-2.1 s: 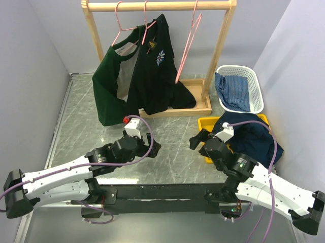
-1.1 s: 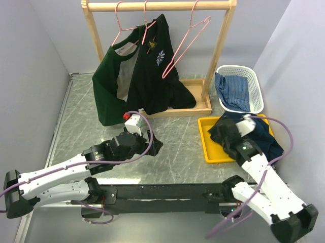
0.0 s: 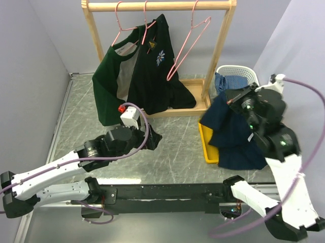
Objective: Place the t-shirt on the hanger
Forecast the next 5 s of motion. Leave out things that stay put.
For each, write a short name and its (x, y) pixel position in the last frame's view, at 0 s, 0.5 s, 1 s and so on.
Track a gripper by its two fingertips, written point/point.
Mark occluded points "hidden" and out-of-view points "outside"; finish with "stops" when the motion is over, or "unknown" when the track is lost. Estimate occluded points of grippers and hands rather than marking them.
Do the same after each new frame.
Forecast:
navy t-shirt: (236, 133) (208, 140) (180, 148) (180, 148) (184, 146) (185, 145) (184, 143) (171, 135) (140, 119) (127, 117) (139, 136)
robot's left gripper: (145, 132)/(161, 135) (132, 125)/(150, 125) (112, 128)/(128, 124) (133, 136)/(149, 136) (136, 149)/(145, 149) (139, 152)/(150, 152) (143, 149)/(143, 149) (132, 113)/(132, 113) (98, 76)/(98, 76) (112, 71)/(112, 71) (146, 141)/(146, 141)
robot's right gripper: (226, 89)/(226, 89) (189, 84)/(189, 84) (146, 133)/(158, 134) (175, 138)/(186, 141) (174, 153)/(185, 153) (168, 174)/(181, 172) (172, 170)/(175, 170) (169, 132)/(169, 132) (159, 70)/(159, 70) (172, 74)/(172, 74) (184, 149)/(184, 149)

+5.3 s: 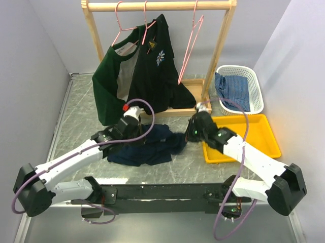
navy t-shirt: (145, 146) (150, 153) (154, 160) stops
pink wire hanger: (191, 43) (191, 43) (190, 43) (189, 42) (189, 42) (190, 42) (191, 40) (194, 38) (198, 37) (203, 53) (204, 90)
robot's left gripper: (146, 137)/(146, 137) (132, 126)/(132, 126) (145, 143)/(146, 143) (140, 134)/(151, 134) (136, 132)/(147, 132) (135, 130)/(146, 130) (133, 130)/(144, 131) (133, 130)/(144, 131) (132, 130)/(145, 131) (137, 134)/(148, 134) (150, 134)/(162, 135)
robot's right gripper: (183, 136)/(183, 136) (188, 119)/(188, 119) (177, 139)/(177, 139) (183, 124)/(191, 125) (187, 73)/(199, 77) (177, 53)/(190, 58) (184, 67)/(188, 68) (189, 65)/(189, 65) (193, 64)/(193, 64) (196, 84)/(196, 84) (199, 131)/(199, 131)

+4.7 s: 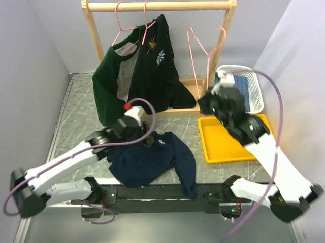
pink wire hanger: (204, 65) (204, 103) (206, 119) (206, 126) (206, 133) (202, 136) (193, 141) (185, 144) (182, 143) (184, 141) (180, 145)
robot's left gripper: (143, 138)/(154, 139) (150, 132)/(161, 134) (142, 132)/(150, 134) (140, 127)/(140, 127) (144, 124)/(155, 126) (145, 128)/(148, 129) (145, 125)/(145, 125) (145, 123)/(145, 123) (144, 122)/(144, 122) (141, 124)/(141, 124) (139, 124)/(139, 124)
robot's right gripper: (199, 100)/(199, 100) (200, 138)/(200, 138) (203, 151)/(203, 151) (202, 164)/(202, 164) (207, 161)/(207, 161) (205, 164)/(205, 164) (202, 169)/(202, 169) (200, 174)/(200, 174) (198, 175)/(198, 175) (201, 170)/(201, 170) (199, 175)/(199, 175)

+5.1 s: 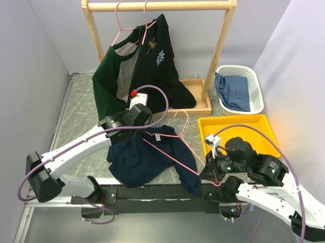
navy t-shirt: (154, 155) (154, 155) (151, 156) (149, 153) stops
pink wire hanger: (179, 146) (173, 145) (151, 146) (149, 142) (149, 145) (147, 148) (145, 147) (144, 145) (142, 143) (141, 138) (139, 132)
robot's left gripper: (140, 124)/(140, 124) (145, 124)/(145, 124) (148, 135)/(148, 135) (138, 132)/(150, 137) (144, 124)/(155, 127) (145, 127)/(145, 127) (142, 124)/(142, 124) (140, 123)/(140, 123) (137, 120)/(137, 120) (130, 116)/(130, 116) (124, 113)/(124, 113)
robot's right gripper: (198, 176)/(198, 176) (190, 172)/(190, 172) (168, 169)/(168, 169) (164, 166)/(164, 166) (163, 167)/(163, 167) (161, 166)/(168, 159) (159, 132)/(167, 130) (151, 131)/(159, 130) (157, 133)/(158, 133) (170, 135)/(170, 135) (175, 135)/(175, 135)

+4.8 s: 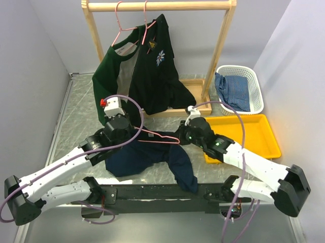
navy t-shirt: (149, 153) (150, 152) (151, 149) (151, 147) (152, 145) (150, 140) (148, 136) (151, 135) (158, 136) (174, 136) (182, 129)
pink wire hanger: (140, 134) (137, 129) (134, 126) (136, 127) (138, 123) (144, 118) (149, 112) (154, 110) (167, 110) (194, 108) (201, 95)
robot's left gripper: (127, 114)/(127, 114) (121, 113)/(121, 113) (117, 114)/(117, 114) (127, 112)/(127, 112) (136, 105)/(136, 105) (148, 85)/(148, 85) (163, 93)/(164, 93) (166, 89)/(167, 89) (165, 86)/(188, 95) (136, 85)/(157, 89) (139, 96)/(157, 99)
robot's right gripper: (173, 135)/(173, 135) (179, 136)/(179, 136) (183, 127)/(183, 127) (169, 123)/(169, 123) (164, 119)/(172, 116) (179, 121)/(190, 111) (178, 144)/(187, 133) (183, 142)/(187, 138) (194, 145)/(194, 145) (215, 145)/(215, 145) (224, 130)/(224, 130)

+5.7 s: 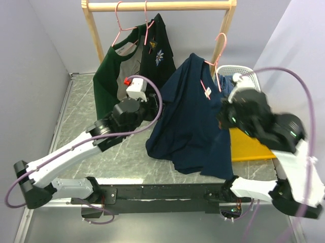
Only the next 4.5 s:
navy t-shirt: (192, 119) (189, 108) (188, 96) (185, 90) (187, 90) (190, 90) (191, 85) (193, 79) (196, 68) (198, 70)
pink wire hanger: (211, 76) (207, 61) (204, 46) (201, 38) (201, 39) (202, 40) (203, 40) (203, 39) stops
robot's left gripper: (151, 103)/(164, 104) (154, 89)/(164, 88) (148, 87)/(155, 86) (149, 88)/(157, 87) (151, 96)/(160, 96) (161, 126)/(176, 127) (166, 134)/(181, 136) (178, 111)/(178, 111) (172, 75)/(178, 74) (169, 96)/(186, 97)
robot's right gripper: (216, 113)/(216, 113) (211, 93)/(211, 93) (204, 76)/(204, 76) (203, 71)/(203, 71) (200, 73)/(202, 73) (203, 83)/(221, 86) (211, 111)/(227, 113) (211, 115)/(226, 117) (209, 113)/(224, 114) (203, 116)/(219, 117)

